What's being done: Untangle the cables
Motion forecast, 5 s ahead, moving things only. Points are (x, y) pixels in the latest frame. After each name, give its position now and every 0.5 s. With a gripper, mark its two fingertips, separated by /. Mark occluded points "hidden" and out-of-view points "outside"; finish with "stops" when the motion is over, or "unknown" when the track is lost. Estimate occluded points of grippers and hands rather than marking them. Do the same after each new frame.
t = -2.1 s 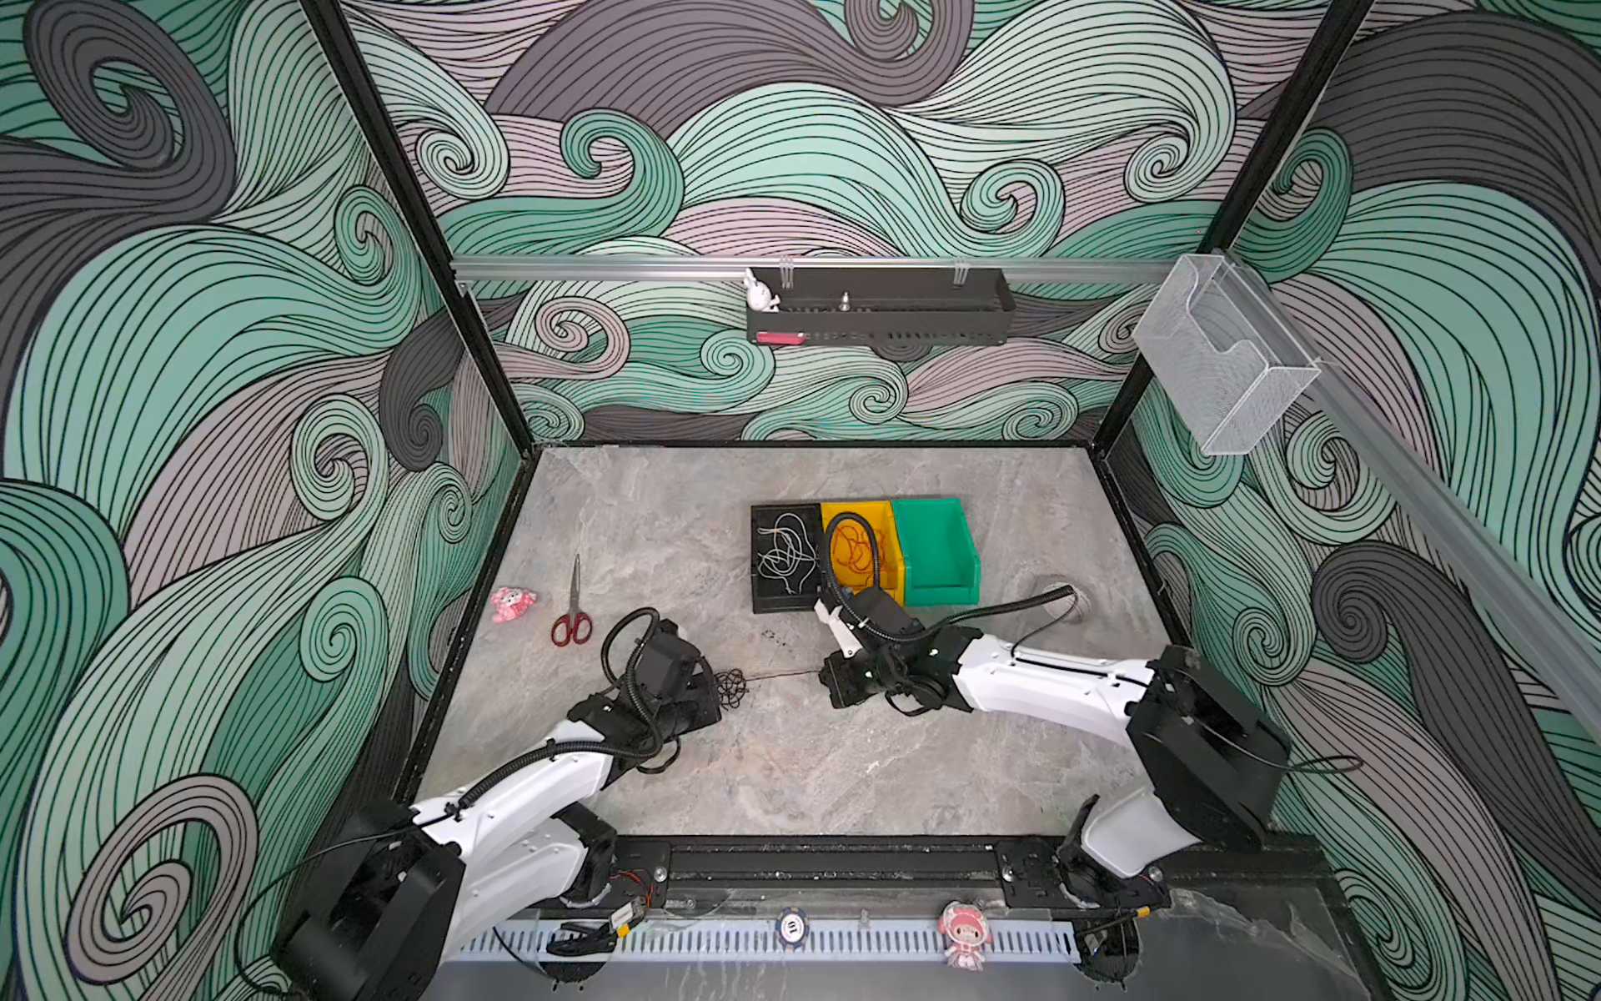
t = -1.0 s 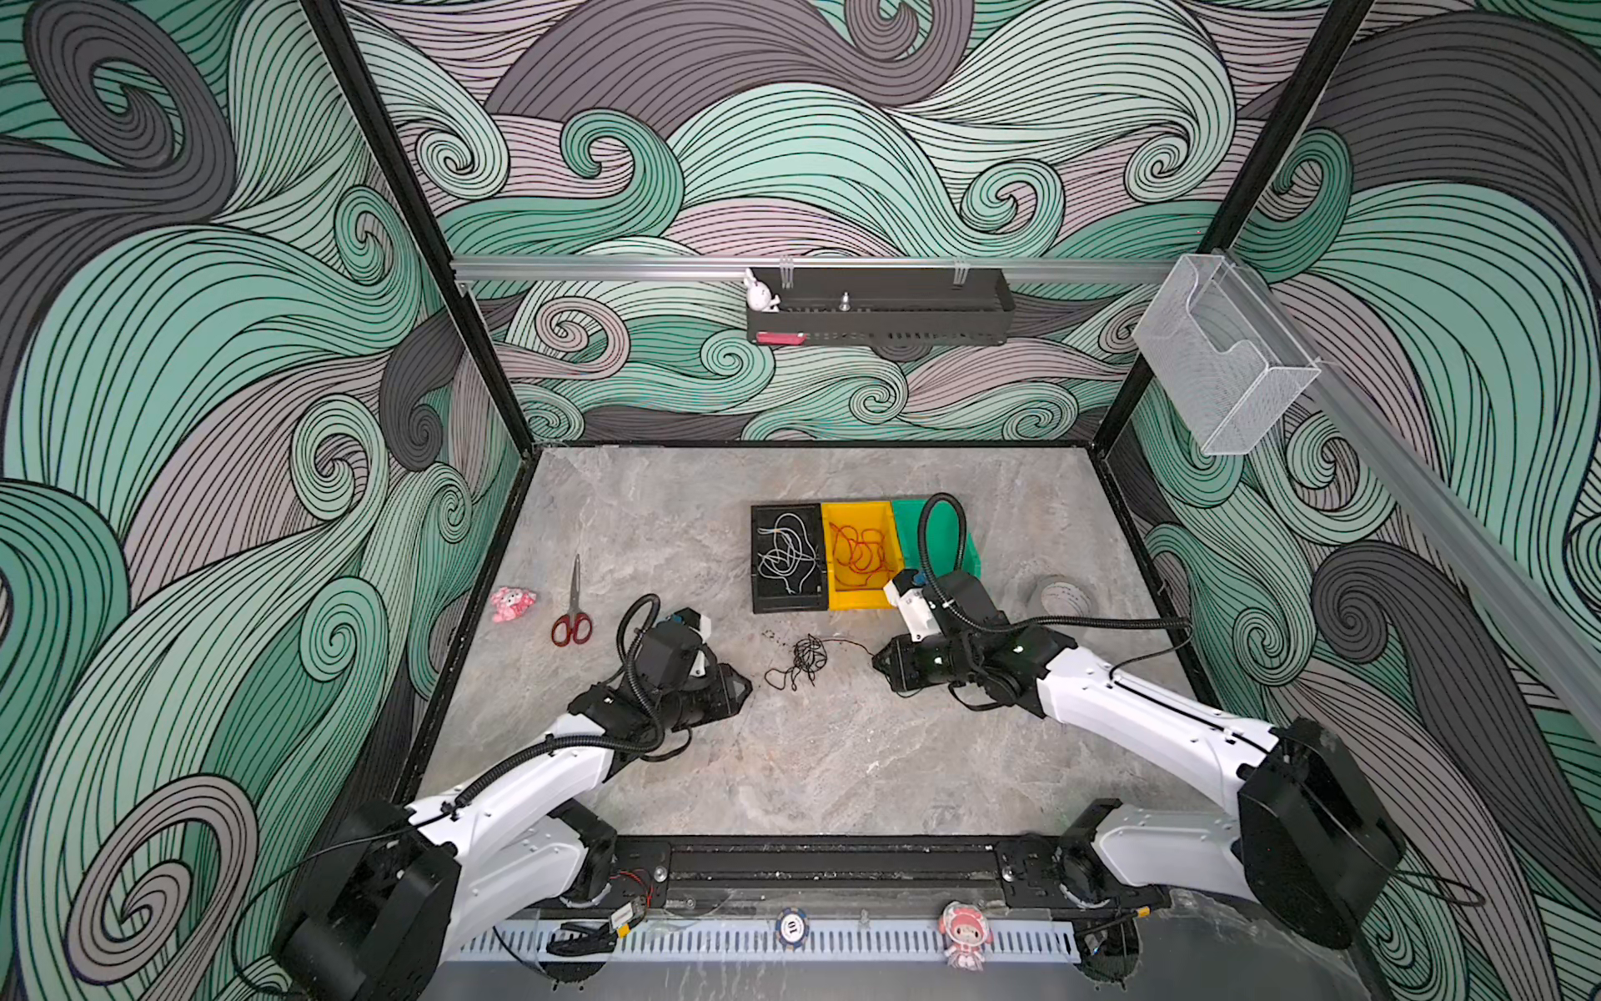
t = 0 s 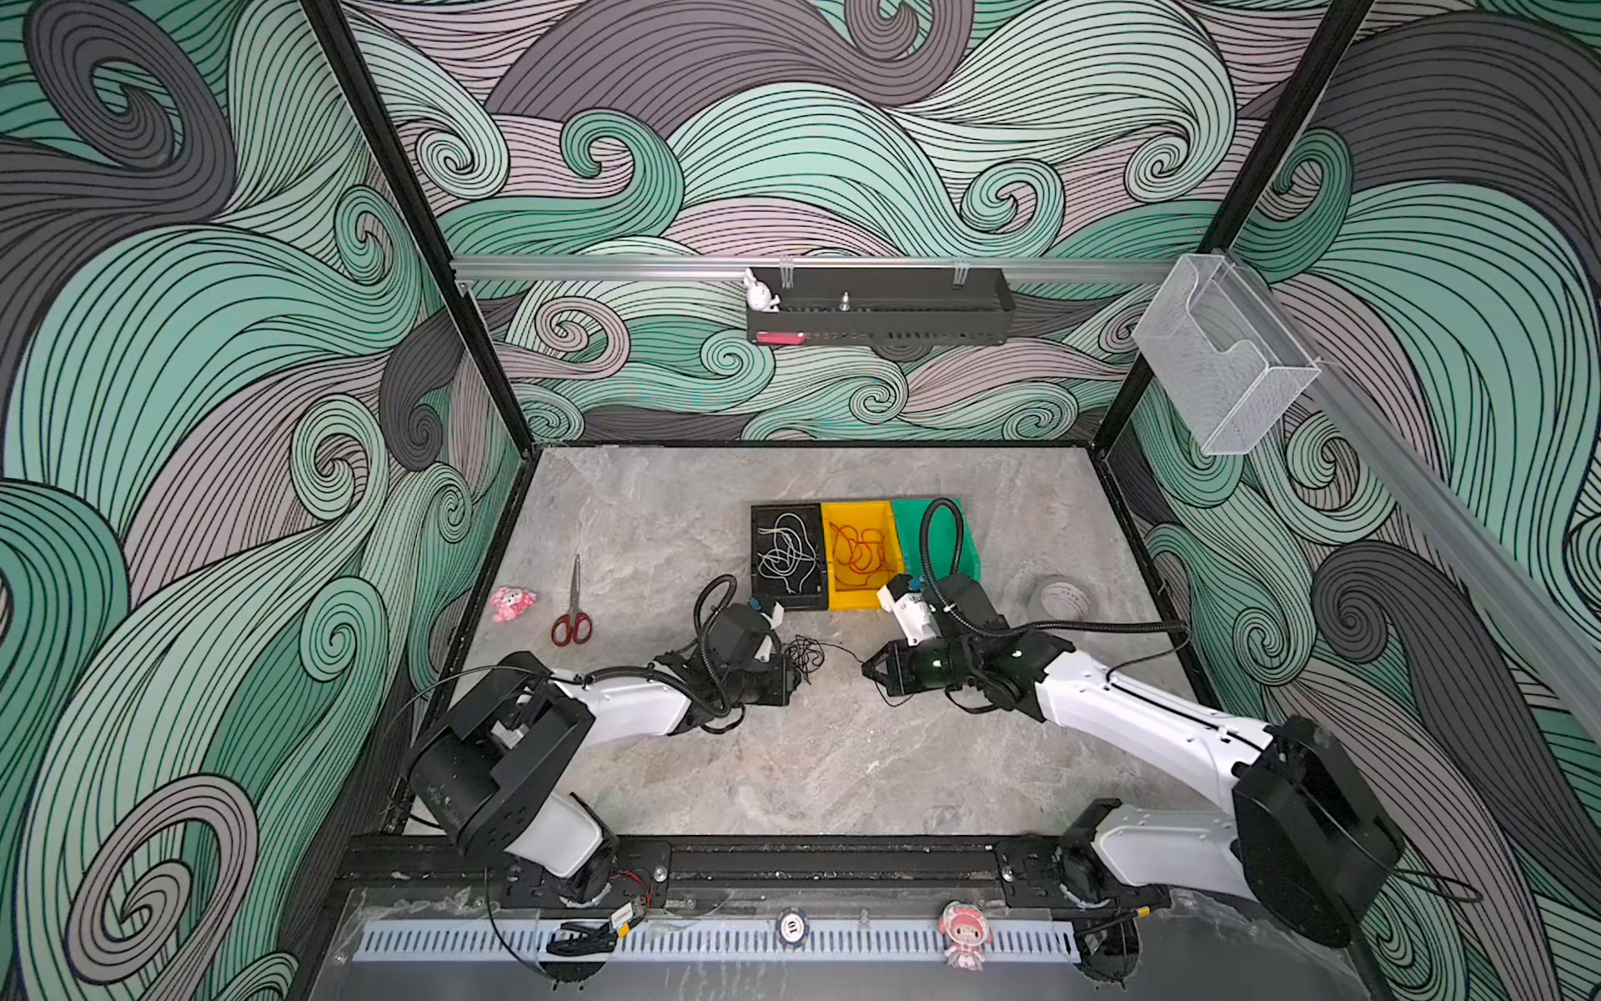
thin black cable: (800, 658) (793, 658) (788, 676) (783, 683) (791, 688) (776, 683) (776, 681) (774, 679) (773, 678) (771, 673) (766, 667)
robot's left gripper: (791, 679)/(800, 679) (778, 661)/(778, 661) (742, 671)/(743, 671) (698, 676)/(699, 676) (697, 683)/(698, 683) (714, 667)/(742, 663) (754, 681)/(780, 678) (769, 678)/(788, 676) (778, 677)/(779, 677) (776, 670)/(776, 670) (761, 659)/(762, 659)
robot's right gripper: (864, 670)/(865, 670) (892, 659)/(892, 659) (914, 674)/(915, 674) (939, 677)/(941, 677) (925, 687)/(930, 688) (904, 674)/(924, 673) (848, 680)/(865, 674) (809, 672)/(824, 666) (796, 671)/(808, 666) (804, 677)/(805, 677) (818, 674)/(819, 674)

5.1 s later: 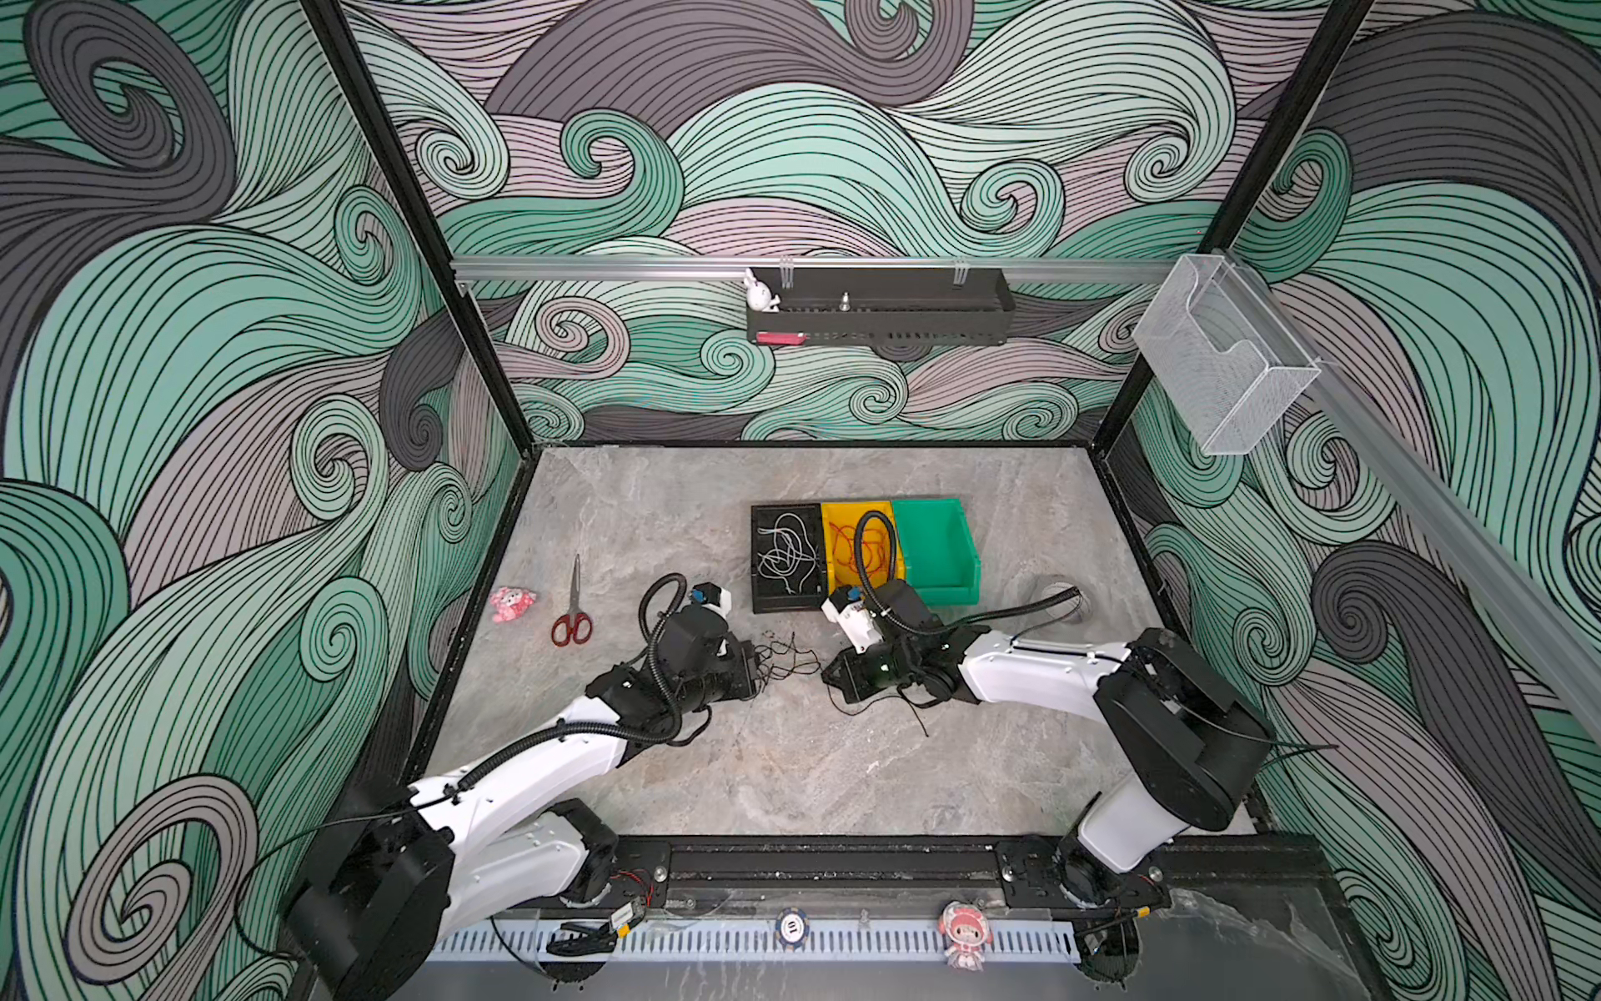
thin black cable: (821, 673) (823, 678) (835, 678) (845, 680) (818, 689) (787, 691) (784, 692) (780, 693) (778, 693) (781, 692) (795, 686)
thin black cable: (765, 666) (738, 675) (726, 681) (719, 684) (727, 687) (741, 694) stops
robot's left gripper: (756, 660)/(757, 660) (745, 668)/(746, 668) (724, 677)/(725, 676) (715, 677)/(715, 677) (729, 682)/(730, 682) (736, 683)/(737, 683) (737, 679)/(738, 679) (727, 681)/(747, 676) (713, 707)/(740, 701) (725, 718)/(738, 715) (732, 718)/(732, 718)
robot's right gripper: (824, 678)/(825, 677) (838, 681)/(838, 680) (876, 679)/(877, 679) (927, 675)/(928, 675) (897, 687)/(913, 685) (829, 682)/(853, 674) (776, 693)/(803, 687) (789, 686)/(790, 686) (801, 687)/(801, 687) stops

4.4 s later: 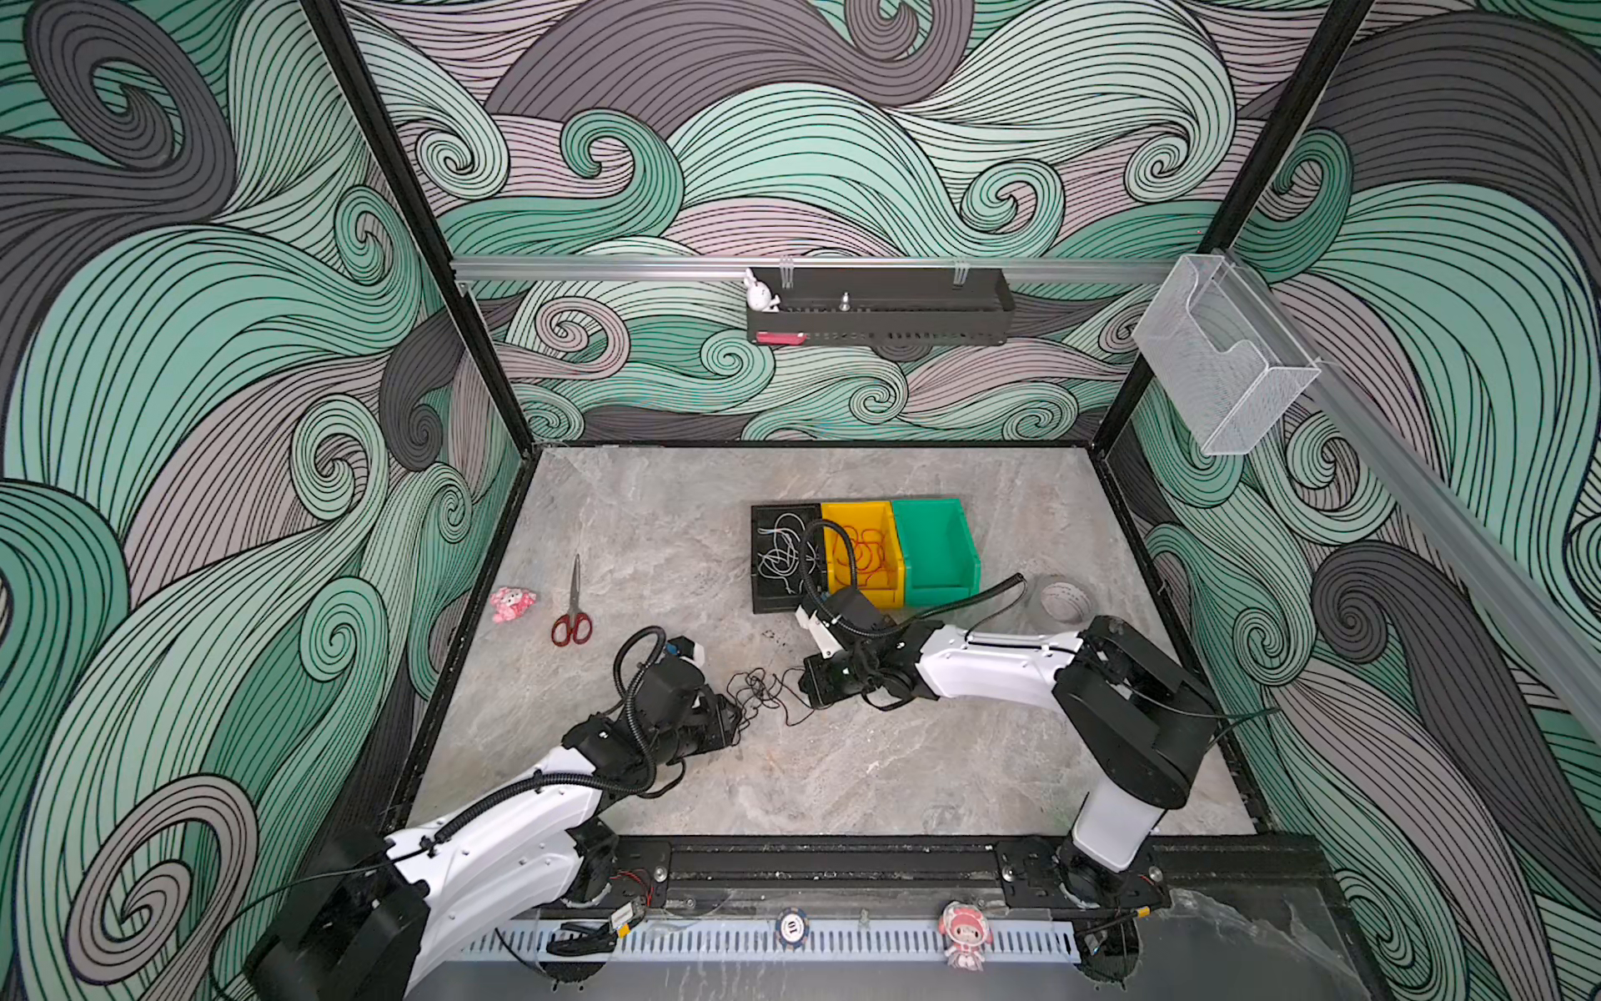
thin black cable: (778, 693) (792, 687) (831, 675) (887, 662) (897, 651) (882, 649) (862, 672) (846, 683) (841, 685) stops
robot's left gripper: (722, 718)/(740, 714) (732, 717)/(733, 717) (720, 708)/(721, 708) (685, 699)/(686, 699) (689, 699)/(690, 699) (702, 685)/(729, 679) (768, 685)/(793, 681) (804, 698)/(824, 696) (805, 691)/(806, 691) (798, 681)/(798, 681) (786, 675)/(787, 675)
robot's right gripper: (801, 686)/(802, 686) (803, 684)/(804, 684) (846, 661)/(846, 661) (917, 649)/(918, 649) (915, 642)/(916, 642) (902, 628)/(903, 628) (861, 661)/(862, 661) (845, 668)/(846, 668) (861, 665)/(861, 665) (888, 670)/(888, 670) (872, 670)/(882, 667)

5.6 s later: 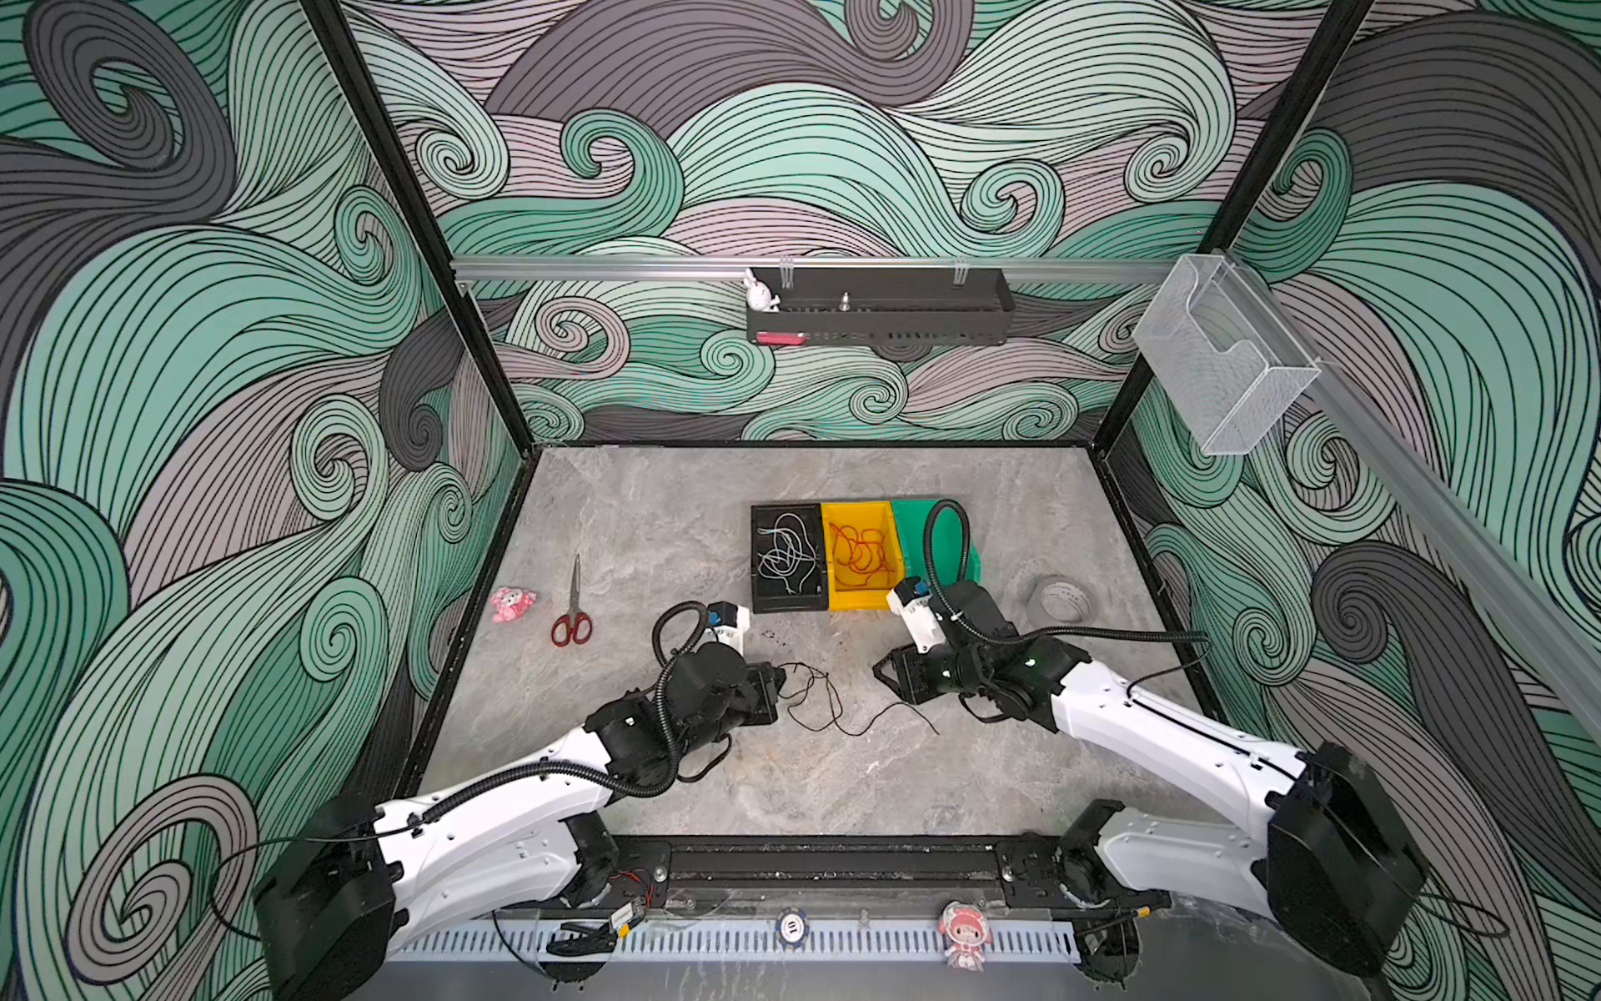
thin black cable: (831, 701) (829, 702) (828, 703) (836, 678) (851, 642) (894, 594) (938, 562) (948, 547) (944, 543) (937, 543) (931, 545)
robot's left gripper: (782, 674)/(782, 674) (779, 674)/(780, 674) (779, 673)/(780, 673) (765, 667)/(766, 666) (762, 651)/(763, 650) (848, 580)/(849, 580) (923, 546)/(924, 546) (932, 534)/(932, 534) (920, 534)/(939, 531) (912, 529)/(936, 526) (841, 548)/(867, 548)
robot's right gripper: (875, 672)/(892, 666) (890, 697)/(918, 689) (900, 716)/(910, 713) (934, 670)/(934, 670) (969, 620)/(970, 621) (998, 551)/(999, 551) (1011, 513)/(1012, 513) (1001, 481)/(1002, 481) (992, 478)/(992, 478) (980, 498)/(981, 498) (934, 538)/(935, 538)

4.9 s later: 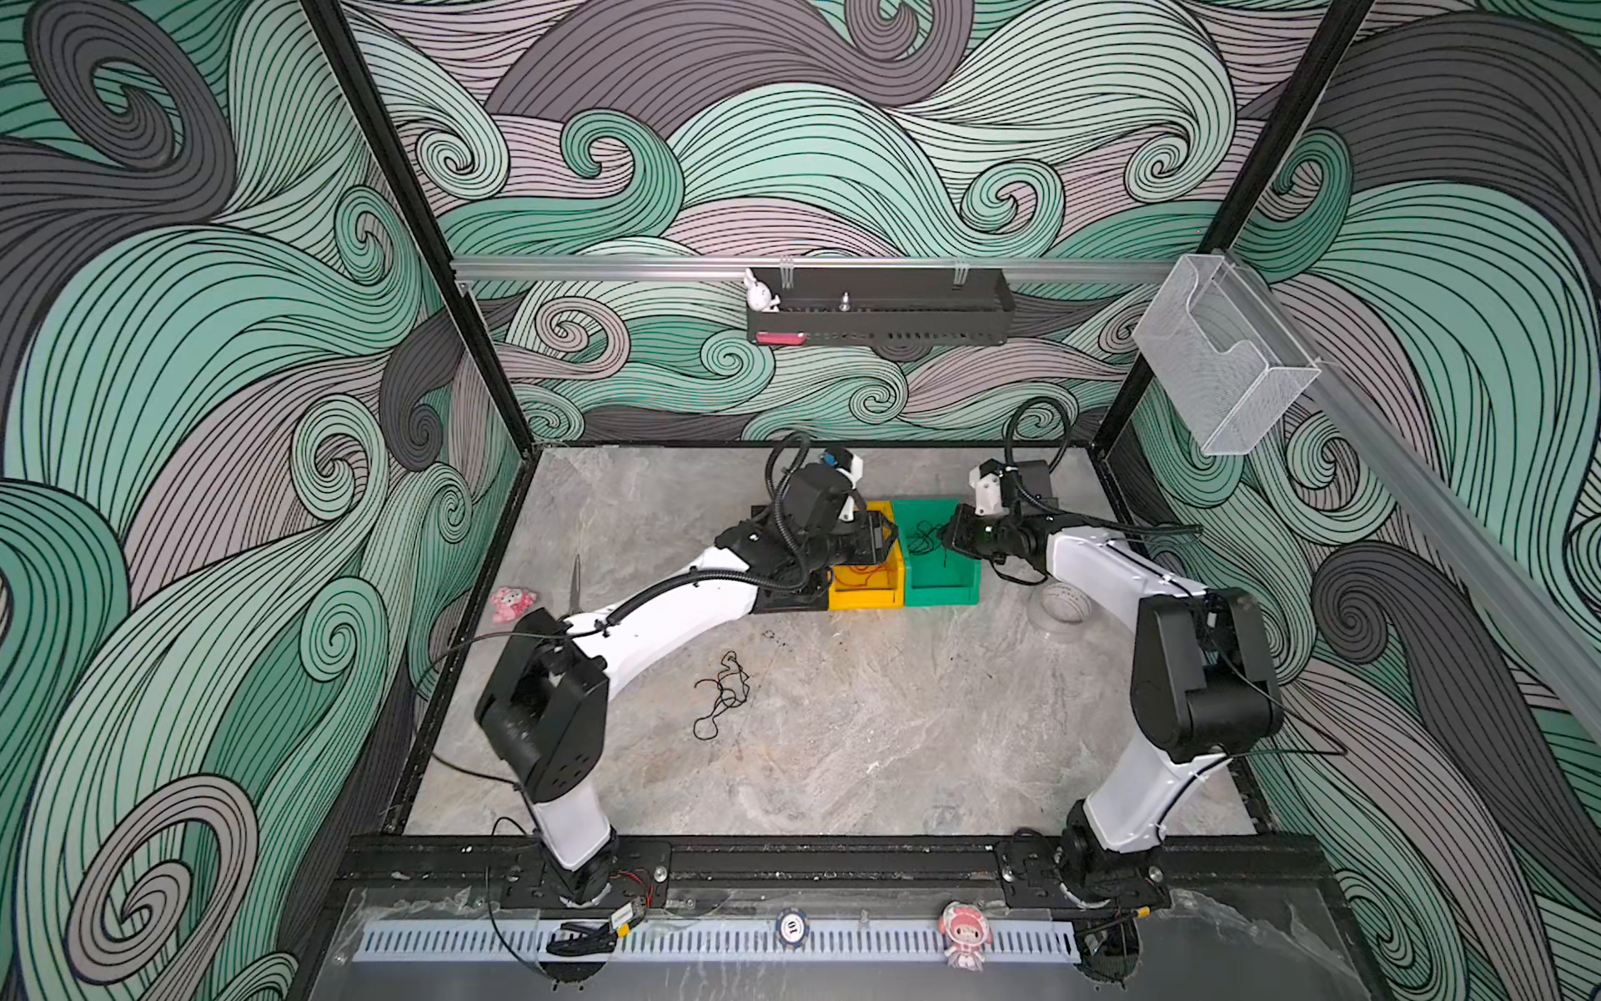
robot's left gripper: (868, 532)/(893, 531) (756, 606)/(785, 605) (702, 661)/(735, 657) (683, 695)/(717, 688) (690, 716)/(724, 708) (726, 706)/(741, 703) (738, 702)/(759, 695) (714, 692)/(741, 683) (722, 681)/(743, 673) stops
robot's right gripper: (940, 533)/(941, 533) (922, 553)/(924, 554) (931, 539)/(947, 543) (945, 545)/(965, 548) (875, 628)/(894, 628) (827, 659)/(844, 658) (794, 676)/(811, 674) (770, 697)/(786, 694) (754, 732)/(770, 727) (756, 731)/(757, 730) (767, 739)/(768, 739)

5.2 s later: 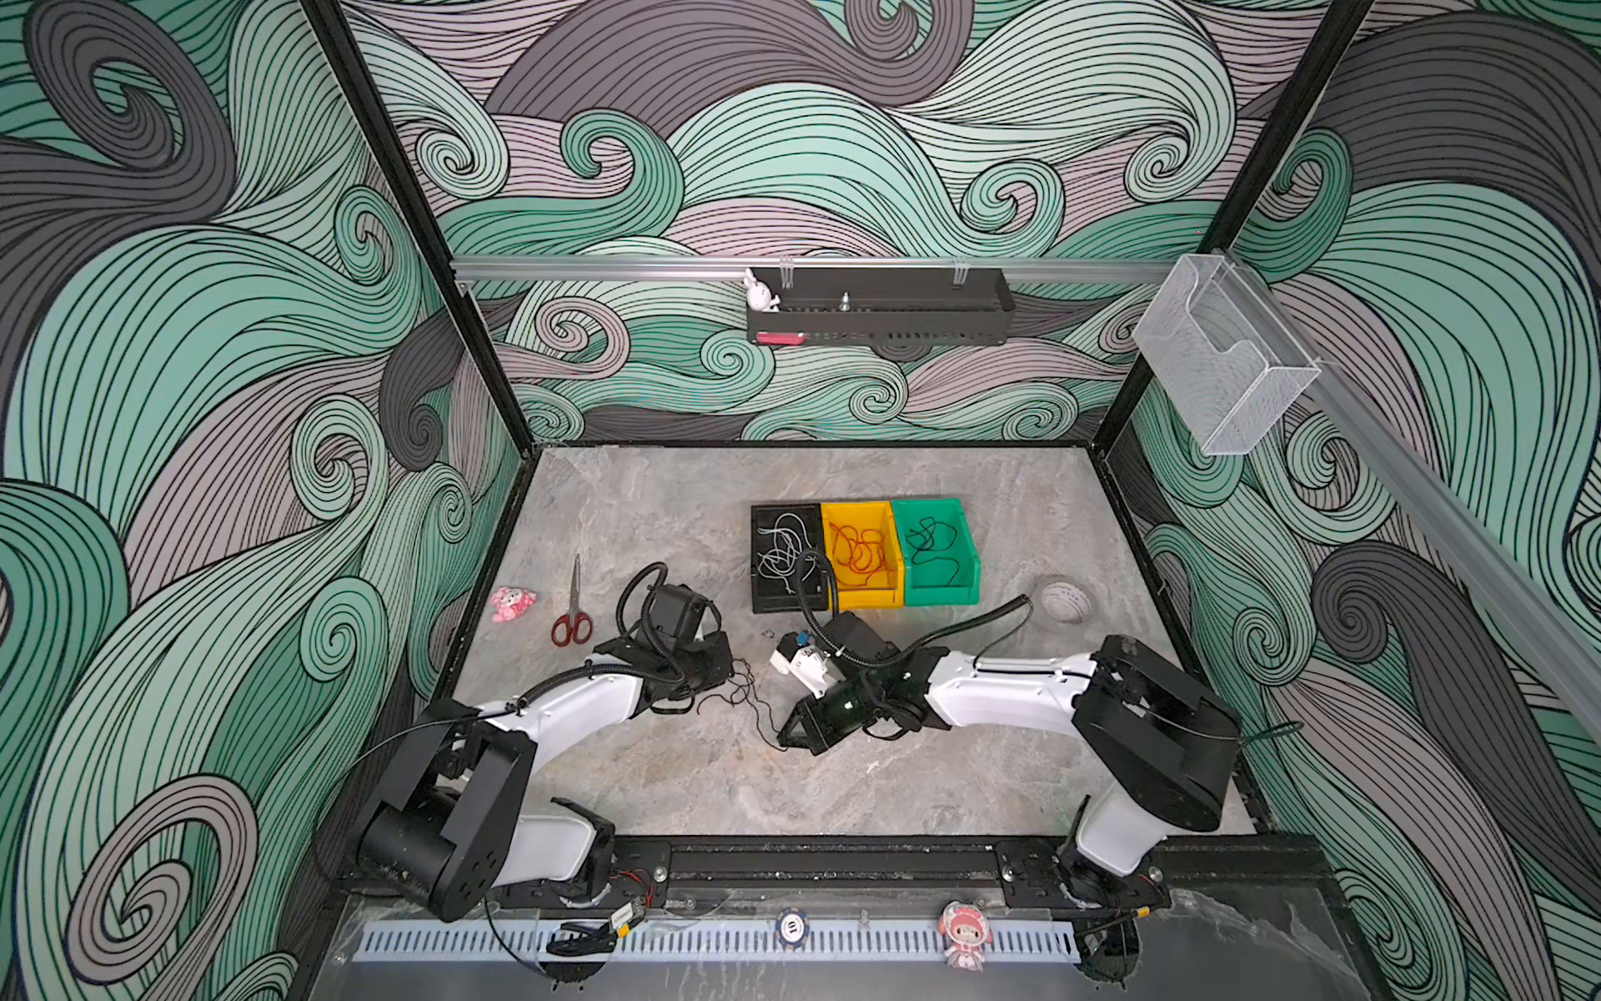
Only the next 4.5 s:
thin black cable: (745, 698) (744, 681) (740, 671) (755, 672) (760, 674) (770, 673) (796, 668) (812, 669) (822, 672) (827, 673)
robot's left gripper: (728, 666)/(729, 666) (721, 658)/(722, 658) (725, 653)/(726, 653) (746, 652)/(746, 652) (750, 653)/(750, 653) (741, 660)/(742, 660) (736, 662)/(736, 662) (737, 686)/(758, 680) (752, 684)/(776, 677) (768, 674)/(773, 673)
robot's right gripper: (781, 742)/(781, 741) (815, 729)/(815, 729) (806, 722)/(818, 714) (788, 663)/(801, 654) (757, 648)/(769, 640) (792, 633)/(793, 633) (869, 604)/(869, 604) (877, 620)/(878, 620) (886, 626)/(887, 626) (892, 631)/(892, 631)

